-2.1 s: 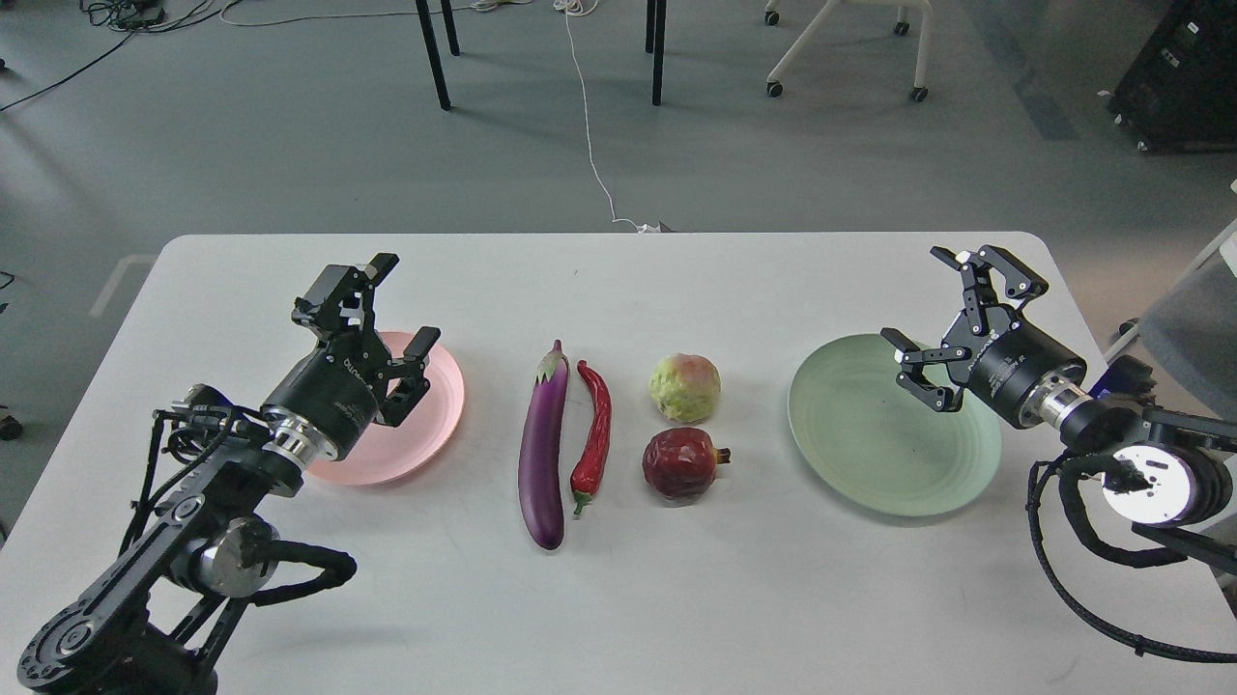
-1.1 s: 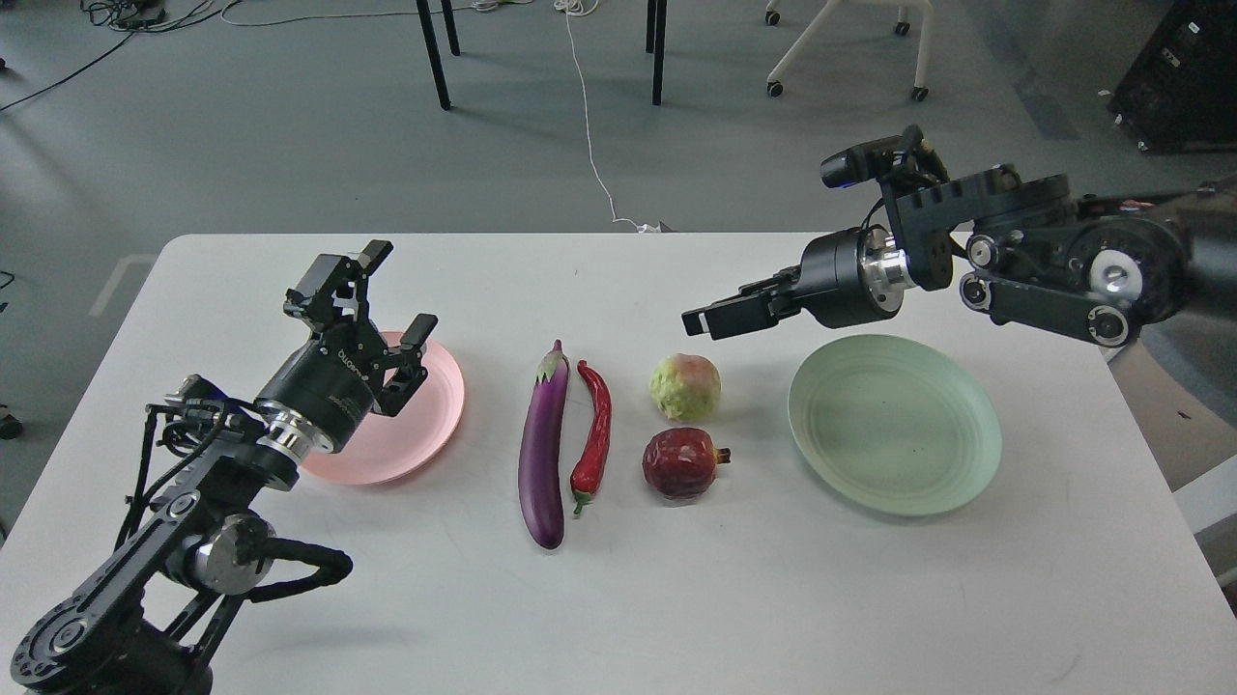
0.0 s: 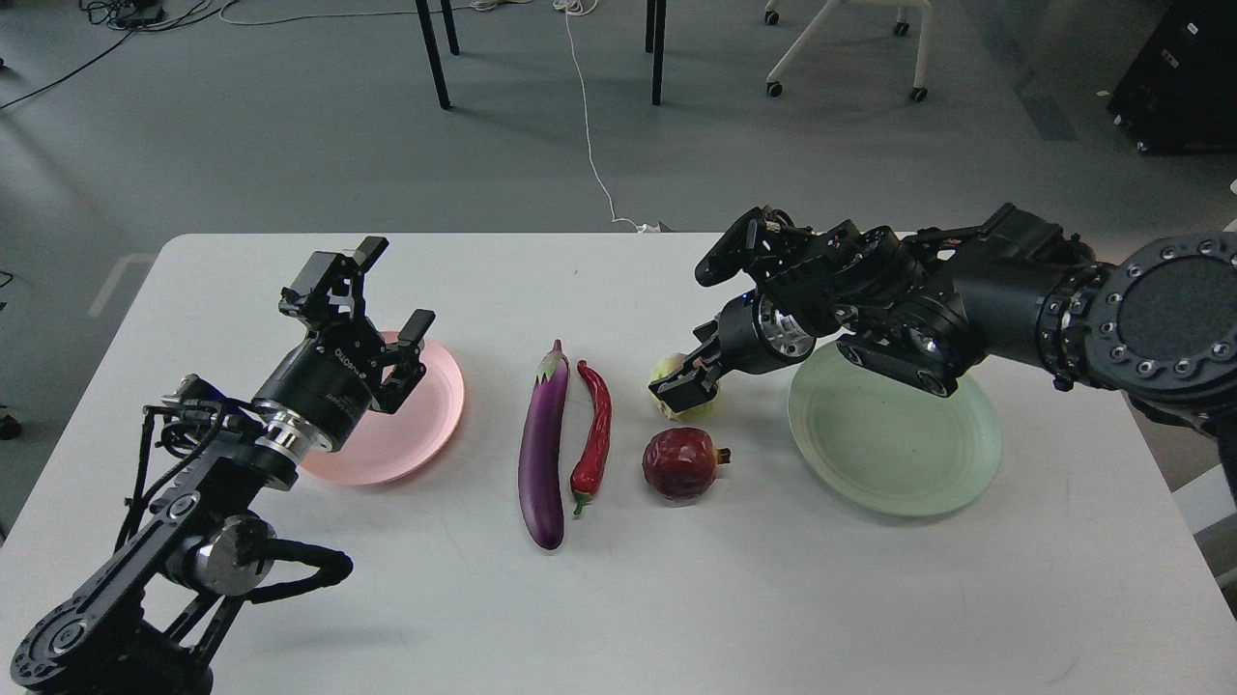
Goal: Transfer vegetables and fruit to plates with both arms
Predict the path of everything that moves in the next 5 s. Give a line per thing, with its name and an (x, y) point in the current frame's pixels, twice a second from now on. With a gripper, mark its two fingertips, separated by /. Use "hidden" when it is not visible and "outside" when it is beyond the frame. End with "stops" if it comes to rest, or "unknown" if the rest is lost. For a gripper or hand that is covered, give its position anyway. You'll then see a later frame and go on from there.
green-pink round fruit: (686, 388) (684, 386) (871, 325) (900, 364) hidden hidden hidden (910, 373) stops
dark red pomegranate: (682, 461) (682, 461) (682, 461) (682, 461) (682, 462) (682, 464) (682, 465) (761, 401) (898, 413) (916, 448) (916, 448)
robot's right gripper: (660, 395)/(699, 349) (675, 389)/(691, 369) (856, 323)/(875, 302) (887, 375)/(933, 327) (752, 386)/(795, 338) (661, 480)/(691, 420) (672, 478)/(683, 454) (765, 373)/(776, 347) (893, 440)/(928, 383) (849, 319)/(898, 309) (1015, 158)/(970, 238)

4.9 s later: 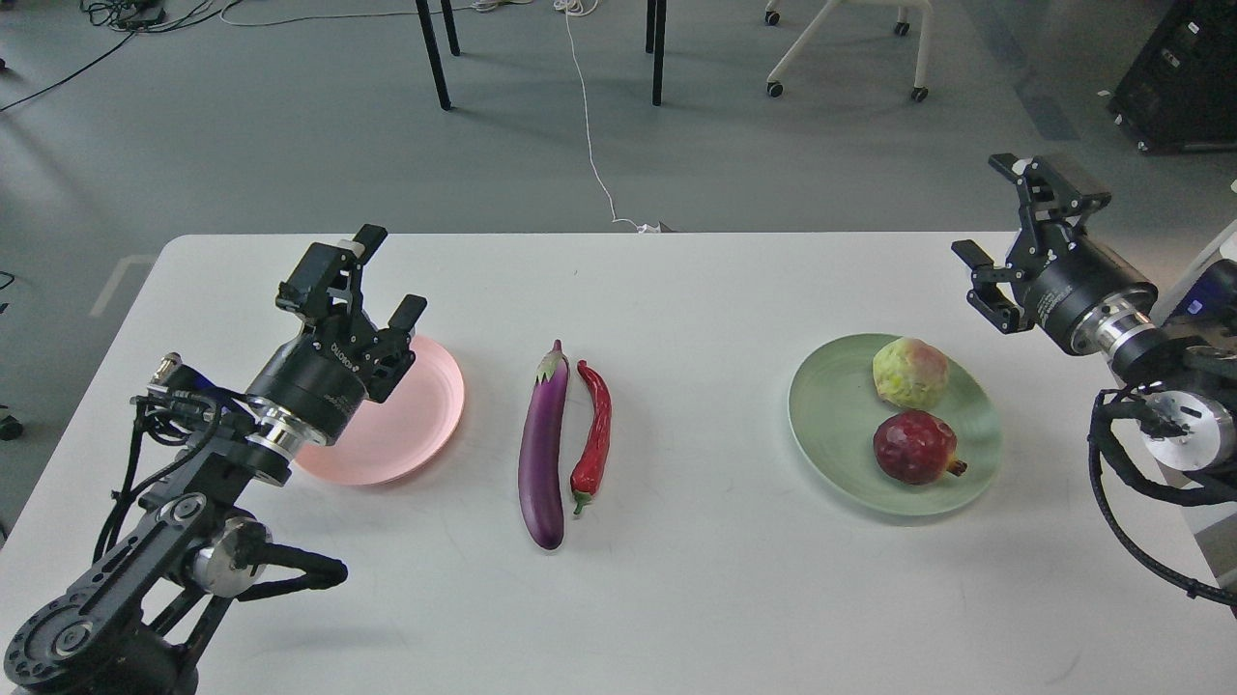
purple eggplant: (543, 448) (543, 448) (543, 448) (543, 448) (506, 431) (435, 399) (370, 380) (341, 392) (350, 392) stops
robot's left gripper: (382, 233)/(426, 299) (533, 332)/(485, 334) (549, 380)/(488, 354) (572, 410)/(513, 391) (552, 429)/(538, 425) (542, 389)/(531, 388) (401, 360)/(372, 359) (393, 367)/(325, 362) (614, 355)/(550, 337) (635, 432)/(578, 410) (613, 443)/(602, 438)
robot's right gripper: (978, 161)/(948, 240) (1038, 205)/(981, 276) (1039, 218)/(983, 286) (1041, 231)/(986, 299) (1040, 233)/(986, 300) (1039, 235)/(985, 302) (1034, 241)/(980, 307) (1032, 242)/(978, 308) (1034, 246)/(980, 313) (1038, 257)/(985, 323) (1038, 257)/(985, 323)

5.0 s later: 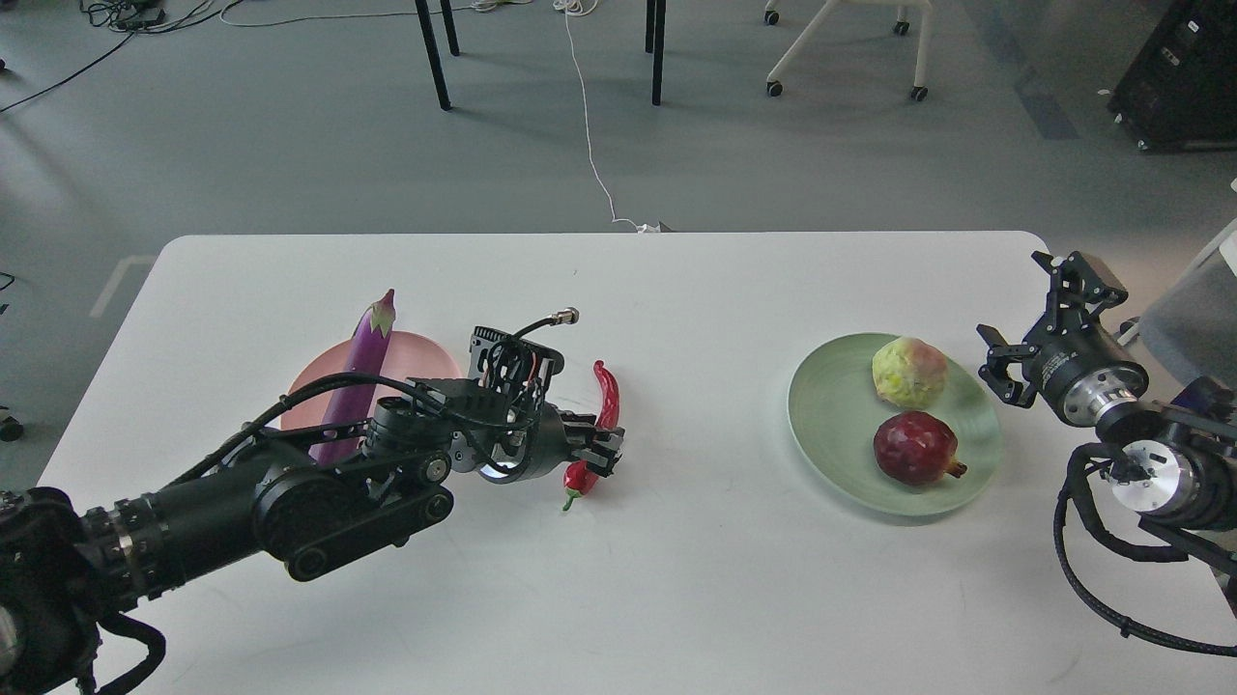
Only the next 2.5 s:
red chili pepper: (597, 438) (517, 423) (437, 407) (408, 402) stops
robot's left gripper: (611, 442)/(601, 438) (558, 400)/(547, 396) (450, 389)/(406, 384) (513, 287)/(456, 308) (412, 142)/(436, 220) unknown
robot's right gripper: (1038, 257)/(985, 323) (1035, 258)/(982, 324) (1029, 259)/(977, 325) (1038, 232)/(983, 299) (988, 170)/(929, 243) unknown

